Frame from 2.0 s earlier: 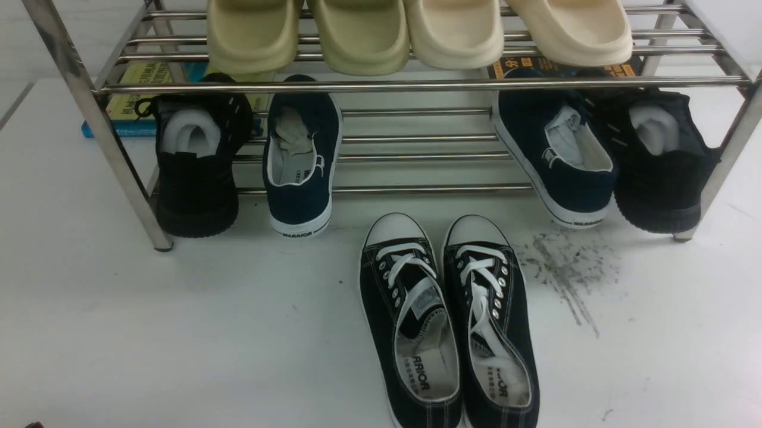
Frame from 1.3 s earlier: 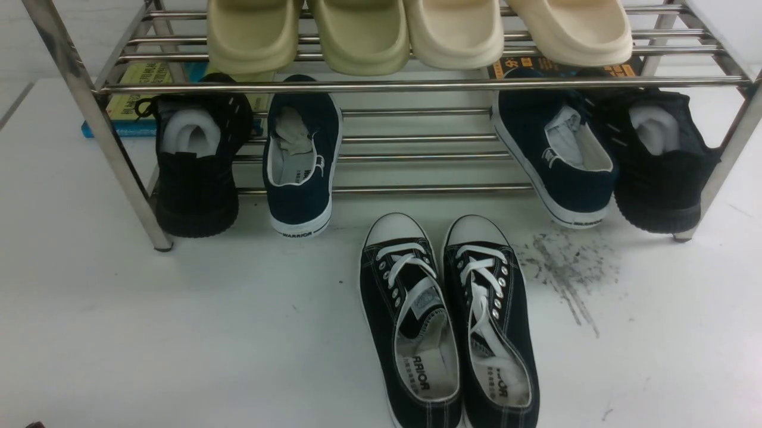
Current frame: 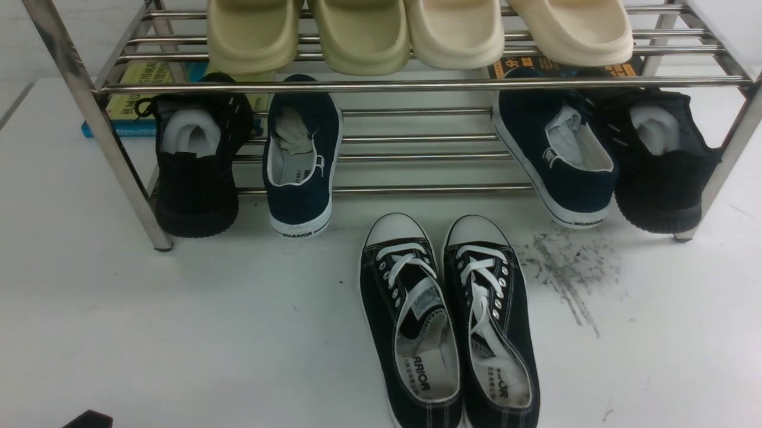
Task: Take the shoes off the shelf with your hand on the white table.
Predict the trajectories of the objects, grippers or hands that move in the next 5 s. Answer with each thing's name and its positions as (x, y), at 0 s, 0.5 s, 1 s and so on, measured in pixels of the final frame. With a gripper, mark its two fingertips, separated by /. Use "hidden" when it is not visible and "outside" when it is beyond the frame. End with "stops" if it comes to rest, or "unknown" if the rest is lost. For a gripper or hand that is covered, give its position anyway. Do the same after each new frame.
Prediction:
navy slip-on shoe: (555, 149) (555, 149) (555, 149) (555, 149) (555, 149) (554, 174) (553, 206) (551, 237) (399, 325) (270, 352) (232, 348)
robot's left gripper: outside (67, 397)/(67, 397) (102, 306)/(106, 304) (97, 293)/(126, 281) (85, 295)/(118, 283) (85, 295)/(118, 283) (73, 310)/(107, 298) (50, 298)/(76, 292) (16, 268)/(17, 268) outside outside
robot's right gripper: outside outside outside (636, 308)/(637, 308) (565, 192)/(589, 184) (521, 181)/(558, 166) (541, 191)/(545, 189) (540, 244)/(545, 241) (351, 376)/(357, 373) (230, 410)/(236, 407) (165, 407)/(175, 403)

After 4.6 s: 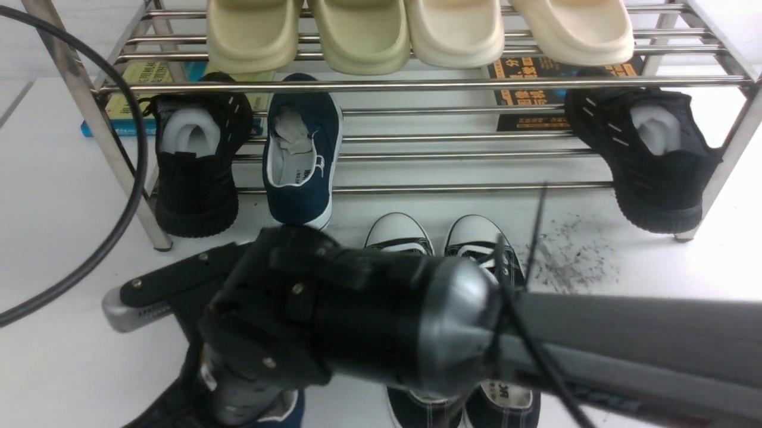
navy slip-on shoe: (248, 354) (228, 346) stops
navy slip-on shoe: (302, 156) (302, 156) (302, 156) (302, 156) (302, 156) (302, 156) (302, 156) (305, 176) (310, 233) (314, 290) (318, 323)
robot's left gripper: outside outside outside (76, 240)/(88, 234) (279, 218)/(316, 206) (315, 162)/(351, 160) (311, 176)/(344, 177) (333, 194)/(337, 193) (389, 253)/(394, 253) (355, 340)/(360, 340) (355, 363)/(360, 363)
robot's right gripper: (214, 413)/(220, 409) (160, 410)/(176, 404) (170, 378)/(235, 350) (444, 207)/(445, 207) (712, 241)/(712, 241) outside outside outside outside outside outside

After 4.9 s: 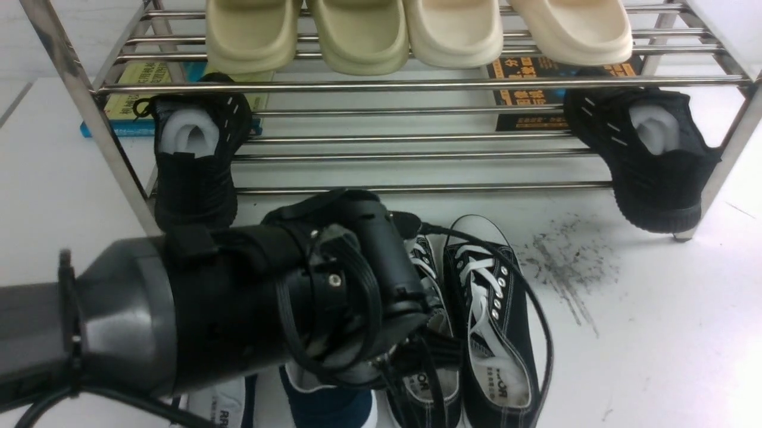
robot's left gripper: (363, 363)/(368, 363) (342, 370)/(347, 370) (314, 376)/(356, 376) (319, 298)/(352, 295) (324, 302)/(324, 302) (299, 306)/(300, 306) (281, 313)/(284, 313) (281, 223)/(283, 223) (281, 142)/(283, 143) (234, 103)/(237, 104) (200, 132)/(203, 133)
robot's right gripper: outside outside outside outside (751, 345)/(753, 340) (750, 345)/(754, 339) (751, 387)/(759, 382) outside outside outside outside

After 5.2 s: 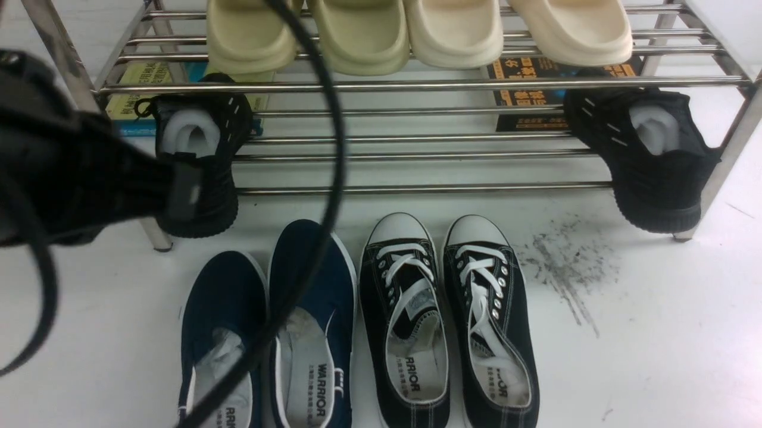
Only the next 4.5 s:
robot's left gripper: (150, 176)/(152, 177) (31, 336)/(34, 336) (178, 396)/(182, 397) outside outside outside outside stops

